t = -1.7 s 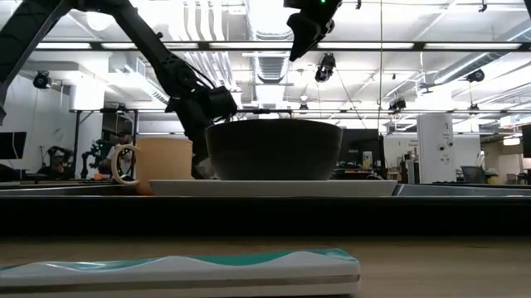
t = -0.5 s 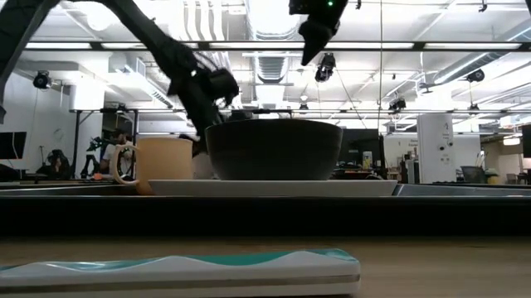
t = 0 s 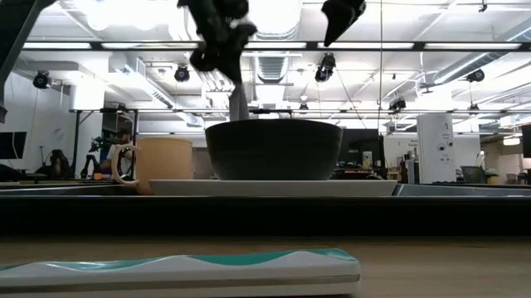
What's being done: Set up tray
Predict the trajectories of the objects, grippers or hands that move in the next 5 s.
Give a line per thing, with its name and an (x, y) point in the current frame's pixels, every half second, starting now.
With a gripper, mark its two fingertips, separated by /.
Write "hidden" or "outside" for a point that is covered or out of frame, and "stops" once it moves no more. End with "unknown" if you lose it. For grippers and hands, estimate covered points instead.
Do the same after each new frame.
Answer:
gray cloth napkin: (244, 135) (249, 127) (251, 110) (248, 89) (247, 68) (252, 52) stops
robot's left gripper: (234, 86)/(234, 86) (229, 76)/(229, 76) (233, 49)/(233, 49) (228, 23)/(228, 23) (229, 11)/(229, 11) outside outside stops
robot's right gripper: (327, 46)/(332, 43) (324, 27)/(323, 31) (312, 35)/(311, 39) (293, 14)/(290, 25) outside/(260, 9) outside outside outside/(249, 1) outside outside/(243, 3) outside/(234, 10)

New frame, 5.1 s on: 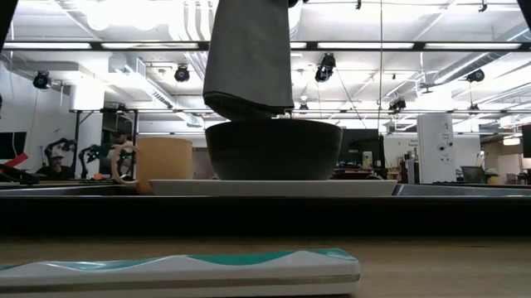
gray cloth napkin: (250, 50) (248, 54) (331, 45) (420, 48) (462, 114) (452, 143) (452, 166) (446, 175) (448, 174) (460, 180) (460, 181)
robot's right gripper: outside/(236, 11) outside/(248, 1) outside outside (416, 37)/(416, 37) (402, 116)/(402, 116) (390, 165)/(390, 165) (376, 179)/(376, 179) (372, 132)/(370, 135) (392, 142)/(389, 148) (403, 188)/(399, 192)

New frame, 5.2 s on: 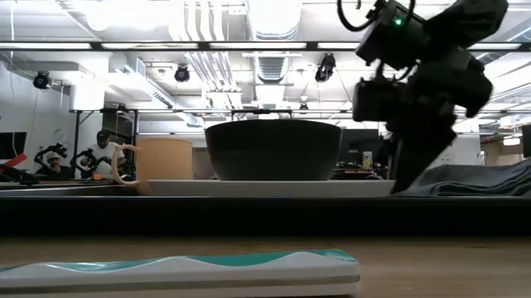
gray cloth napkin: (460, 181) (451, 183) (451, 183) (450, 185) stops
white plate: (271, 188) (237, 188) stops
dark bowl: (273, 149) (246, 150) stops
robot's right gripper: (391, 194)/(388, 198) (361, 182)/(359, 186) (388, 157)/(384, 164) (415, 207)/(410, 211) (390, 162)/(385, 170) outside/(288, 30) (136, 38)/(161, 90) outside/(45, 134) outside/(49, 197) outside/(49, 212) outside/(39, 257)

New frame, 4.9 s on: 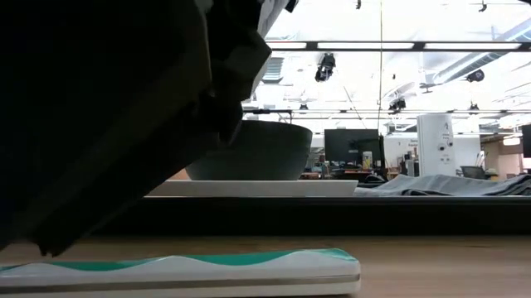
utensil with white and teal handle: (178, 276) (178, 276) (186, 236) (233, 72) (355, 29) (369, 72) (381, 145) (380, 175) (379, 181) (378, 187) (377, 191)
robot's right gripper: outside/(44, 242) outside/(24, 280) outside/(57, 296) (124, 59)/(126, 61) (321, 22)/(321, 23) (360, 81)/(360, 81) (369, 155)/(370, 155) (375, 183)/(376, 184) (371, 199)/(377, 200) (364, 179)/(386, 180) (414, 126)/(436, 120)

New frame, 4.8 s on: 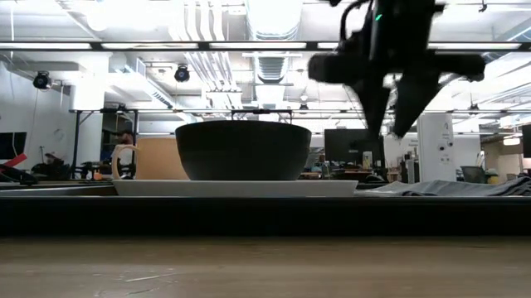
robot's right gripper: (373, 142)/(393, 140) (486, 125)/(529, 117) (526, 131)/outside outside outside outside outside outside outside outside outside

